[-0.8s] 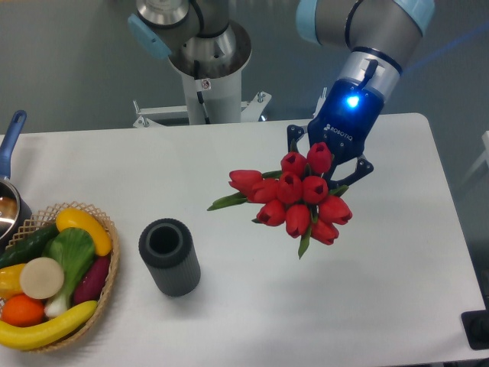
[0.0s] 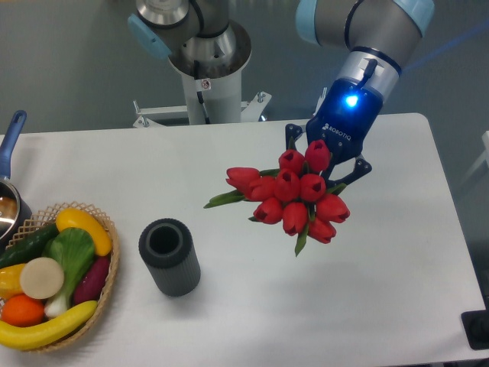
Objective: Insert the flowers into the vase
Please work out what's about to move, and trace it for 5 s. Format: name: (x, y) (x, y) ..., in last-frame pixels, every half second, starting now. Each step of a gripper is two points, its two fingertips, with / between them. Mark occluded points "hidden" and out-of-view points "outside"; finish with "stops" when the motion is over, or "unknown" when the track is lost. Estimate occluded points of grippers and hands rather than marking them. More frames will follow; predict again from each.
red tulip bouquet: (290, 196) (261, 183) (232, 171) (179, 161) (140, 159) (116, 165) (115, 182) (121, 206) (128, 220) (131, 224) (134, 229)
gripper: (305, 207)/(293, 201) (297, 211)/(284, 204) (251, 201)/(239, 191) (191, 195)/(182, 184) (151, 194)/(143, 183) (131, 194)/(123, 182) (130, 208)/(122, 195) (134, 227)/(127, 214) (139, 238)/(132, 225) (141, 240)/(134, 227) (143, 244)/(136, 231)

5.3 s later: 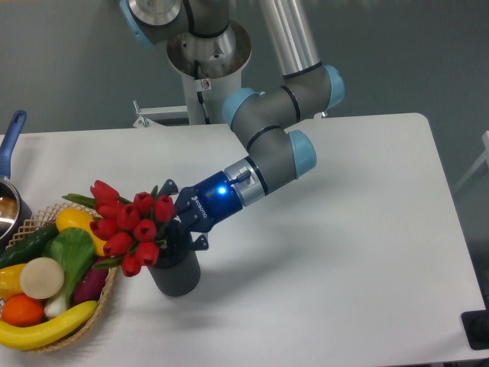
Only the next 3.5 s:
red tulip bouquet: (136, 232) (151, 236) (164, 232) (167, 233) (171, 231) (174, 228) stops
gripper: (146, 249)/(138, 235) (158, 255)/(145, 232) (170, 261)/(147, 222) (182, 255)/(155, 215) (192, 240)/(163, 203) (218, 232)/(186, 199) (281, 202)/(243, 180) (336, 154)/(300, 136)

